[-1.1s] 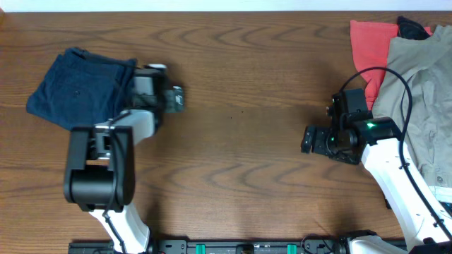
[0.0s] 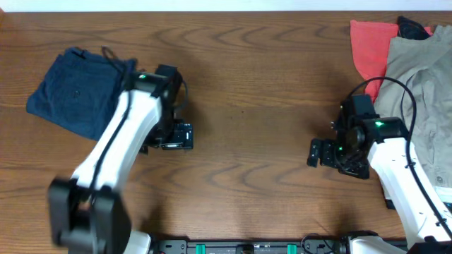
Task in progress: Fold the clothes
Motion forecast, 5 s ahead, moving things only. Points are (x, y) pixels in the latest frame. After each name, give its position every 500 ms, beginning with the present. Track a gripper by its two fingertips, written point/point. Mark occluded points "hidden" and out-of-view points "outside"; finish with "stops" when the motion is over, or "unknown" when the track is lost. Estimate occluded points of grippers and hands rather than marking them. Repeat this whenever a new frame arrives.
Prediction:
robot's left gripper: (149, 151)/(185, 150) (131, 143)/(172, 142) (123, 164)/(163, 163) (123, 168)/(163, 167) (123, 168)/(163, 167) (123, 168)/(163, 167) (123, 168)/(163, 167) (123, 168)/(163, 167) (123, 168)/(163, 167) (123, 168)/(163, 167) (116, 174)/(156, 169)
robot's right gripper: (309, 162)/(343, 170) (323, 144)/(361, 148) (342, 151)/(384, 156) (342, 157)/(384, 163) (342, 157)/(384, 163) (339, 153)/(380, 154) (327, 142)/(364, 142) (321, 143)/(359, 139) stops

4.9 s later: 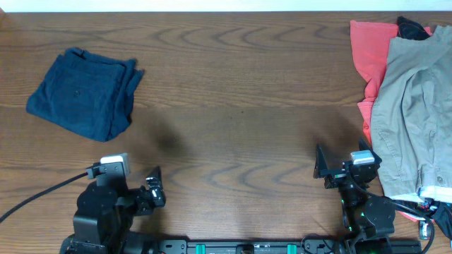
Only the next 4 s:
robot's left gripper: (120, 170)/(160, 168) (117, 174)/(154, 167) (124, 148)/(159, 144) (125, 143)/(161, 142) stops

